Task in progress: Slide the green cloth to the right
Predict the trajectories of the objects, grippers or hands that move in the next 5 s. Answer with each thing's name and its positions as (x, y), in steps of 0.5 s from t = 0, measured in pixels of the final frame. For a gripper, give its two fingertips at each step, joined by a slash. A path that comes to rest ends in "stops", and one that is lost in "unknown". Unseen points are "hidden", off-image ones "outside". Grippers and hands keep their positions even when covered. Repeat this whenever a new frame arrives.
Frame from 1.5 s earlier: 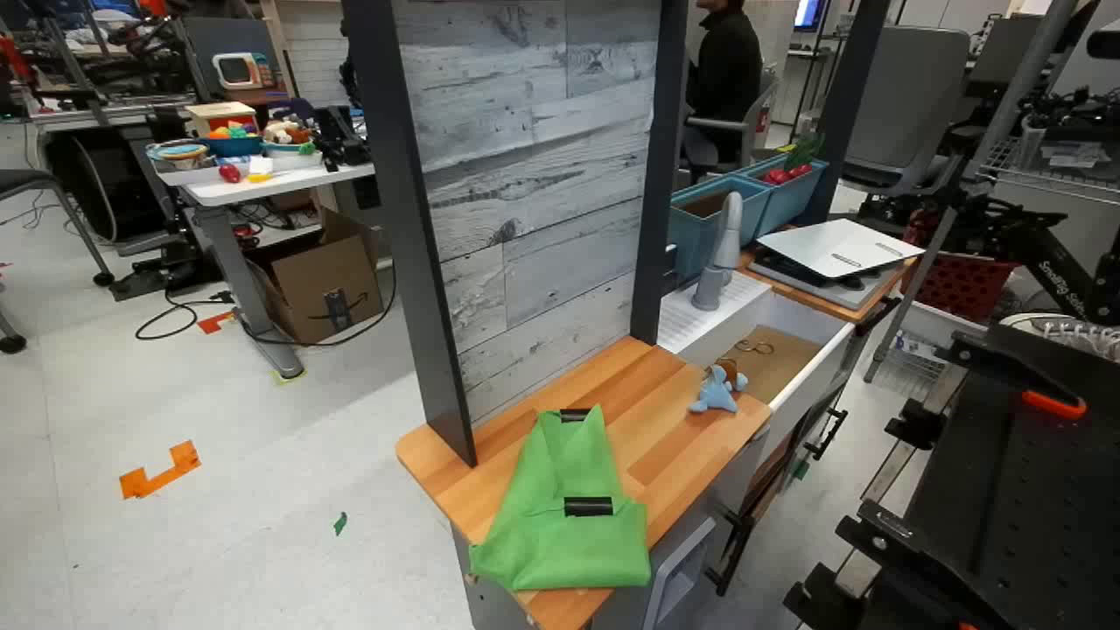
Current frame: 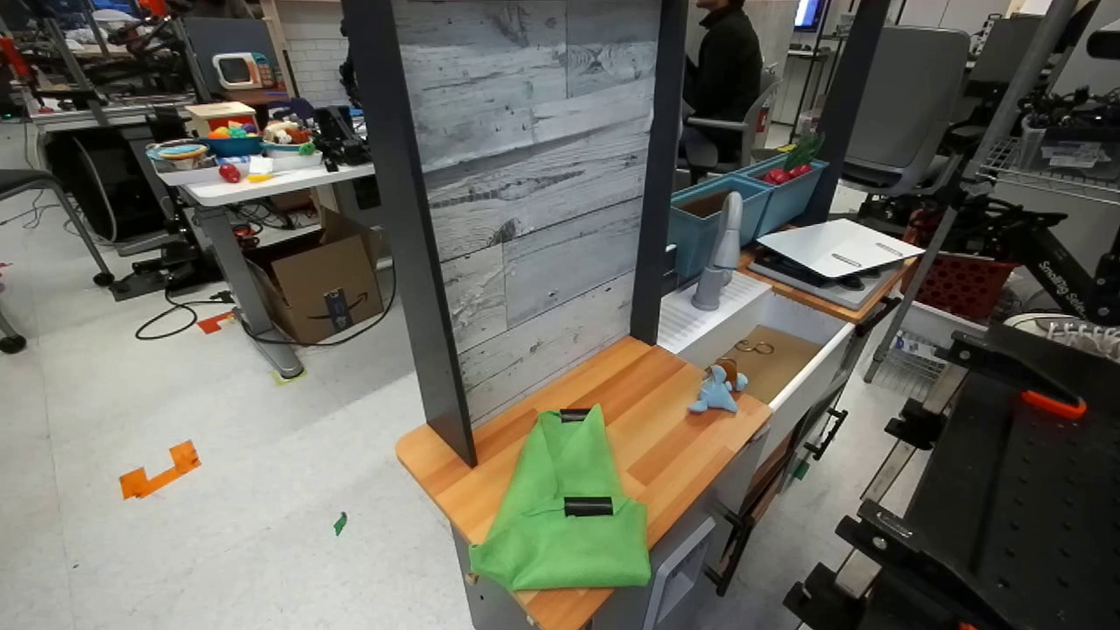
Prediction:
gripper: outside outside (1006, 95)/(1045, 142) (829, 214)/(827, 281) (834, 199)/(831, 264) (836, 206)/(835, 272) (760, 271)/(751, 338) (645, 362)/(623, 428) (602, 440)/(579, 509) (576, 473)/(551, 544) (577, 475)/(551, 543)

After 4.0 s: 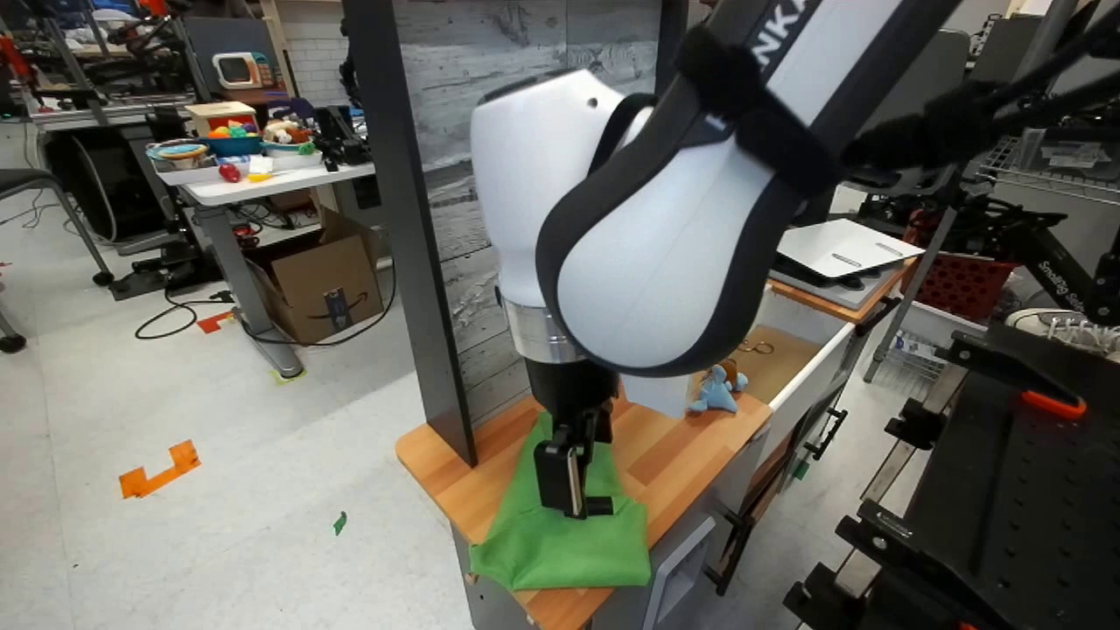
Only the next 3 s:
green cloth: (563, 508) (563, 505) (563, 503) (600, 454) (623, 428) (637, 416) (651, 404)
gripper: (602, 440)/(579, 509) (576, 473)/(551, 544) (577, 475)/(551, 543) (607, 440)/(579, 494) (646, 414)/(617, 456) (663, 404)/(630, 440) (671, 357)/(635, 390)

